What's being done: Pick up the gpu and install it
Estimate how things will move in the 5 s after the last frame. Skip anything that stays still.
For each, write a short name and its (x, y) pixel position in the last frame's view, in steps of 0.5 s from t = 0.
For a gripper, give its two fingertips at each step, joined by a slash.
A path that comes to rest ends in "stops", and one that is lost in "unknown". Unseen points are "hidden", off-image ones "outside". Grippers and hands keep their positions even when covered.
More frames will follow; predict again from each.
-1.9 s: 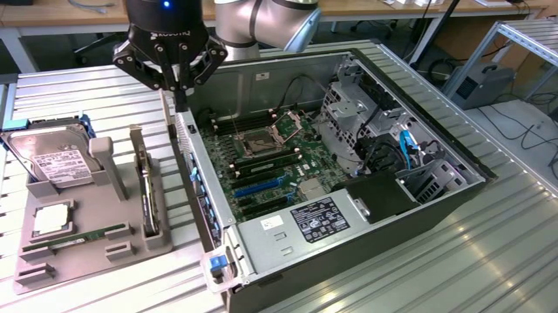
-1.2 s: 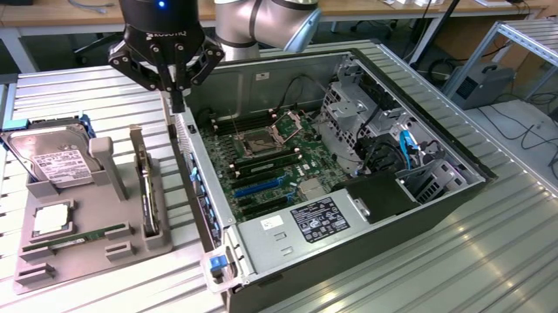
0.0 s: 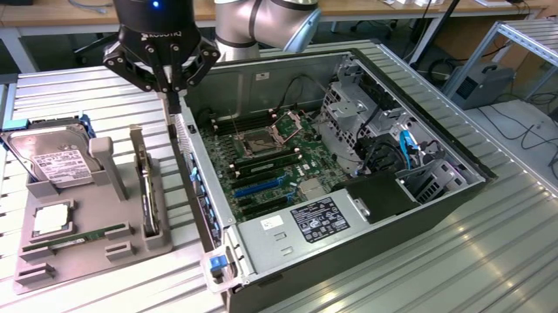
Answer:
gripper: (176, 109)/(175, 109) (175, 110)/(174, 110) (174, 110)/(173, 110) (172, 111)/(172, 111) (172, 111)/(171, 111) (171, 111)/(170, 111) (170, 112)/(170, 112) (169, 112)/(168, 112) stops

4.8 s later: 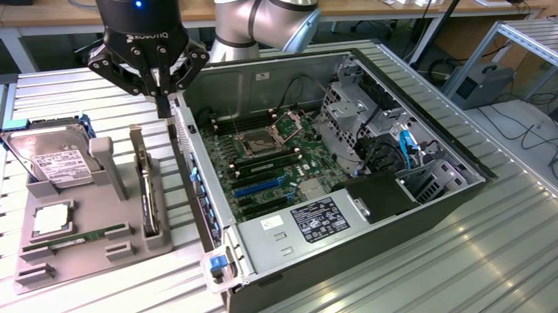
gripper: (166, 114)/(165, 114) (164, 114)/(164, 114) (163, 115)/(162, 115) (159, 116)/(159, 116) (152, 118)/(151, 119) (147, 120)/(146, 120) (145, 121)/(144, 121) (142, 121)/(141, 121) stops

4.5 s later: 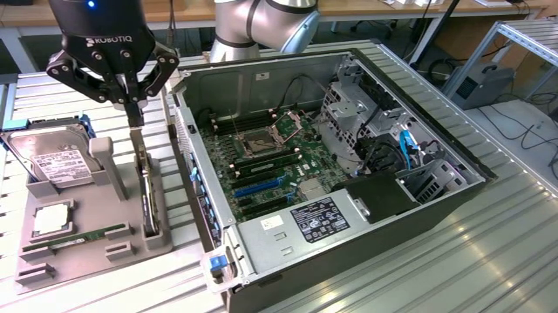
gripper: (138, 122)/(137, 122) (138, 123)/(137, 123) (138, 124)/(138, 124) (138, 124)/(138, 124) (139, 128)/(139, 128) (139, 129)/(139, 129) (139, 130)/(139, 130) stops

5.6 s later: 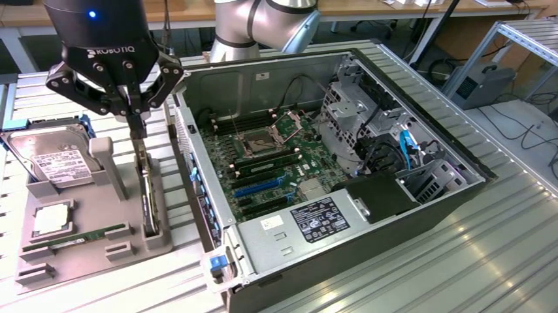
gripper: (140, 134)/(140, 134) (140, 135)/(140, 135) (141, 136)/(140, 136) (141, 137)/(140, 137) (141, 138)/(141, 138) (142, 139)/(141, 139) (142, 140)/(141, 140) (142, 143)/(142, 143) stops

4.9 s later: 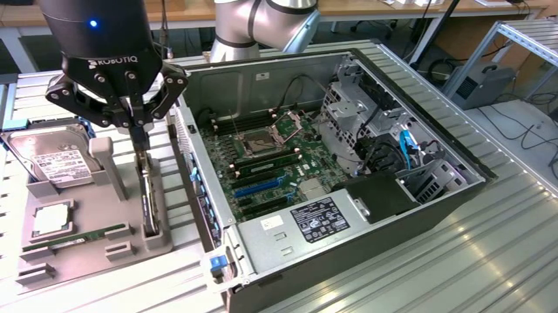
gripper: (143, 146)/(142, 146) (143, 147)/(143, 147) (143, 147)/(143, 147) (143, 147)/(143, 147) (142, 142)/(142, 142) (140, 133)/(140, 133) (140, 131)/(139, 131) (141, 131)/(138, 131) (153, 128)/(125, 133) stops

